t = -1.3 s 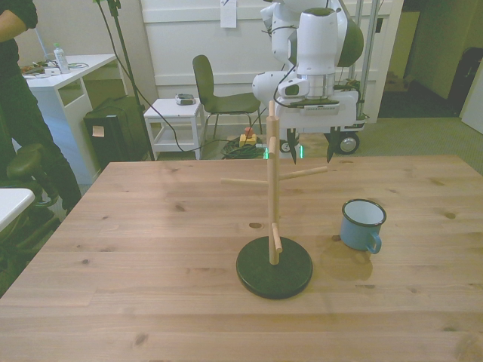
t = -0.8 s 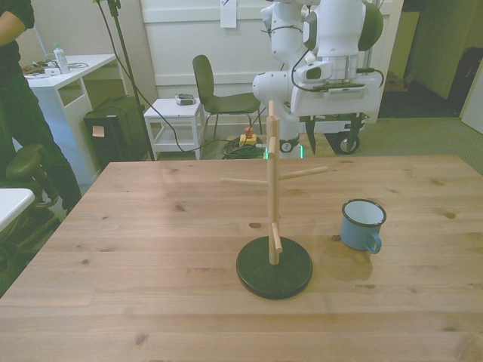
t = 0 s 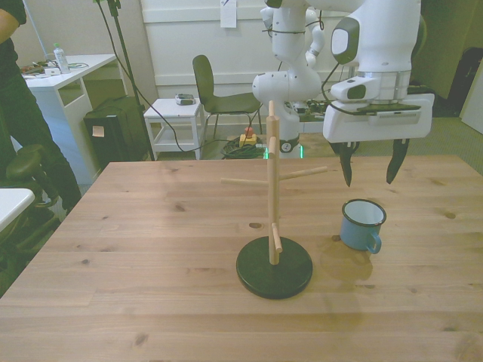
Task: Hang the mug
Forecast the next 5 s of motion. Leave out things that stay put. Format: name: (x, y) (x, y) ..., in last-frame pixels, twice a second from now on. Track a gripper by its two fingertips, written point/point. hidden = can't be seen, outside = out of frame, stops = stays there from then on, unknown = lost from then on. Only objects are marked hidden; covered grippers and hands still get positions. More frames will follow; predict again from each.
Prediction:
blue enamel mug: (362, 225) (362, 225) (362, 225) (362, 225) (359, 223) (355, 219) (340, 186) (338, 168) (342, 158) (339, 159) (333, 159)
robot gripper: (349, 187)/(389, 184) (358, 207)/(397, 204) (356, 225)/(393, 224) (366, 226)/(394, 226) (371, 222)/(387, 222) (370, 219)/(374, 219) (355, 186)/(360, 187) (354, 168)/(359, 169) (358, 158)/(364, 160) (356, 160)/(361, 161) (350, 161)/(355, 163)

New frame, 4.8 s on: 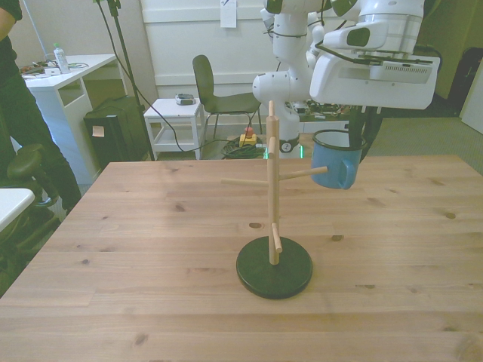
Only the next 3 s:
blue enamel mug: (337, 159) (328, 159) (320, 157) (309, 157) (305, 162) (304, 187) (303, 206)
robot gripper: (354, 161)/(359, 162) (345, 161)/(350, 162) (337, 159)/(343, 161) (327, 159)/(333, 161) (324, 160)/(332, 161) (324, 159)/(345, 157) (324, 158)/(355, 155)

